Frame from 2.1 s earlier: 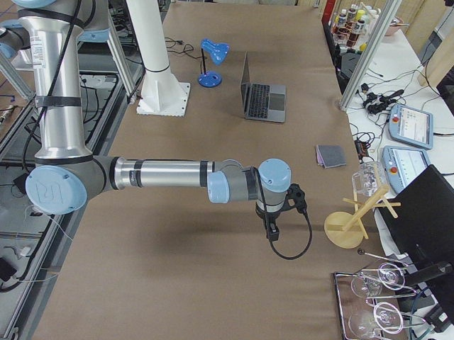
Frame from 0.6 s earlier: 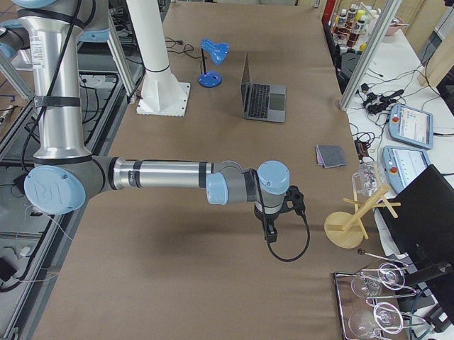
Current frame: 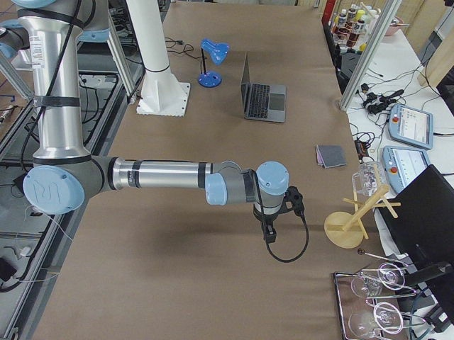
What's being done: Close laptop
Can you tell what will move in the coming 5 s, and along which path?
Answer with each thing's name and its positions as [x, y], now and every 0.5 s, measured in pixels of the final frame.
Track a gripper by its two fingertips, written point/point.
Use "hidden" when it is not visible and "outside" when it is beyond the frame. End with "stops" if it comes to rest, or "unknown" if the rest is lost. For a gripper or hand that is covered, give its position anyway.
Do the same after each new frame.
robot's left gripper: outside outside outside [254, 3]/[253, 5] [252, 20]/[253, 21] [244, 38]/[244, 38] [235, 50]/[235, 50] [236, 58]/[236, 58] [239, 61]/[239, 61] [244, 62]/[244, 62] [250, 63]/[250, 63]
robot's right gripper: [260, 214]/[266, 238] [260, 214]/[266, 238] [260, 208]/[266, 232] [258, 161]/[260, 182] [238, 110]/[237, 125] [224, 92]/[224, 92] [223, 87]/[223, 87] [231, 87]/[231, 87] [233, 86]/[233, 86] [237, 87]/[237, 87] [246, 86]/[246, 86]

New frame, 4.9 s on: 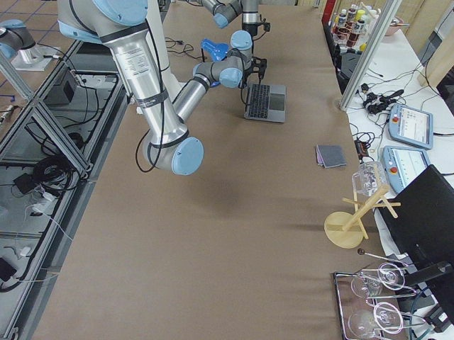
robot's left gripper: [249, 63]/[249, 63] [257, 66]/[257, 66] [267, 70]/[267, 70] [278, 79]/[278, 79] [282, 84]/[282, 84] [283, 86]/[283, 86] [285, 82]/[285, 82] [284, 43]/[285, 49] [273, 3]/[269, 11] outside outside
robot's right gripper: [244, 86]/[244, 86] [258, 88]/[258, 88] [270, 90]/[270, 90] [280, 97]/[280, 97] [285, 106]/[285, 106] [283, 109]/[283, 109] [285, 107]/[284, 107] [298, 109]/[296, 118] [287, 152]/[286, 173] [271, 200]/[275, 224] [272, 213]/[278, 237]

